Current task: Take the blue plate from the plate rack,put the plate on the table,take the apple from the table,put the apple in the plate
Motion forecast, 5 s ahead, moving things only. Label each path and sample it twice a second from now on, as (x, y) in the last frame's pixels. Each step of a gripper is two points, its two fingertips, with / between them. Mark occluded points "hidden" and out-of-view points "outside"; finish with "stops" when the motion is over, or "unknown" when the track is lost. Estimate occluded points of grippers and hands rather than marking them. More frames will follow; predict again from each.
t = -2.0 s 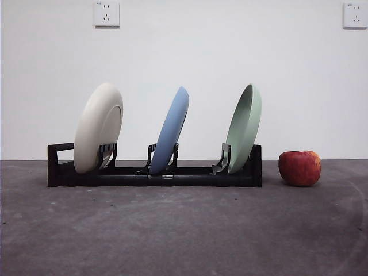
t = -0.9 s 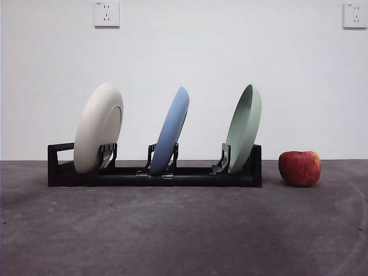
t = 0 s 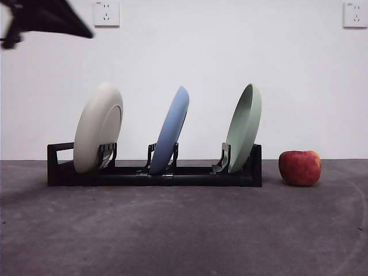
blue plate: (170, 131) (170, 131) (170, 131) (170, 131) (170, 130) (168, 97) (156, 34) (152, 53) (164, 135) (163, 196) (162, 210)
left gripper: (91, 38)/(93, 36) (162, 66)/(172, 56) (171, 85)/(188, 72) (177, 95)/(194, 85) (183, 93)/(191, 89) (185, 90)/(189, 89) outside outside (207, 117)/(210, 121) (201, 195)/(204, 200) (202, 215)/(206, 221)

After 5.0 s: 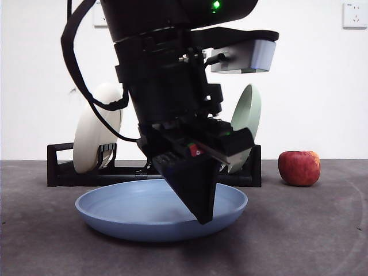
red apple: (300, 168) (300, 168) (300, 168) (298, 168) (296, 168) (305, 156) (326, 95) (225, 78) (143, 163) (136, 185) (142, 186)
left gripper: (201, 218)/(204, 224) (212, 153)/(240, 150) outside outside outside outside outside outside outside outside outside
right gripper: outside (356, 84)/(367, 102) (313, 100)/(363, 119) (297, 127)/(342, 140) (285, 159)/(323, 166) (291, 157)/(328, 164) (311, 91)/(355, 108) (207, 69)/(253, 96) (124, 171)/(173, 171) (116, 193)/(167, 194) (125, 177)/(191, 179)

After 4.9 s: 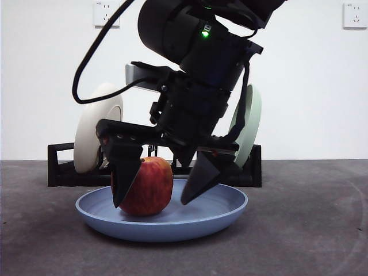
right gripper: (116, 207)/(183, 204) (157, 65)/(220, 84) outside outside outside outside outside outside outside outside outside

